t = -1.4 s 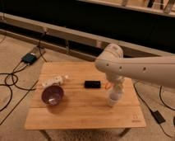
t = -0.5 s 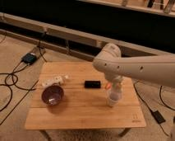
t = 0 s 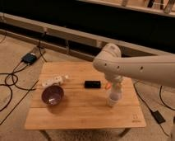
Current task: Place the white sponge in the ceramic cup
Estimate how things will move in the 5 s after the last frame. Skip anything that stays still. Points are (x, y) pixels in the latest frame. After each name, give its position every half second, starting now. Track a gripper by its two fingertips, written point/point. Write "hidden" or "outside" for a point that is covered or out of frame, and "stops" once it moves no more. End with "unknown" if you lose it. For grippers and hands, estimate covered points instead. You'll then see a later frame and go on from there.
robot's right gripper: (118, 86)/(119, 86) (118, 86)/(119, 86) (118, 86)/(119, 86) (118, 86)/(119, 86) (118, 86)/(119, 86) (118, 86)/(119, 86) (118, 86)/(119, 87) (117, 86)/(118, 86) (120, 86)/(121, 87) (121, 87)/(122, 87) (120, 91)/(121, 91)

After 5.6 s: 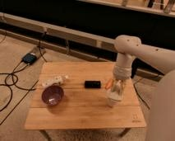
white sponge: (115, 95) (113, 97) (113, 96) (111, 95) (110, 95) (109, 95) (109, 94) (110, 93) (111, 94) (111, 95) (110, 96)
robot's right gripper: (117, 95)/(119, 96) (116, 97)/(118, 97) (116, 96)/(117, 97) (114, 96)/(115, 97) (112, 95)/(113, 96) (112, 96)/(112, 98) (111, 96)/(112, 97) (111, 95)/(112, 96) (113, 96)/(113, 97) (111, 96)/(113, 101) (109, 90)/(115, 106)

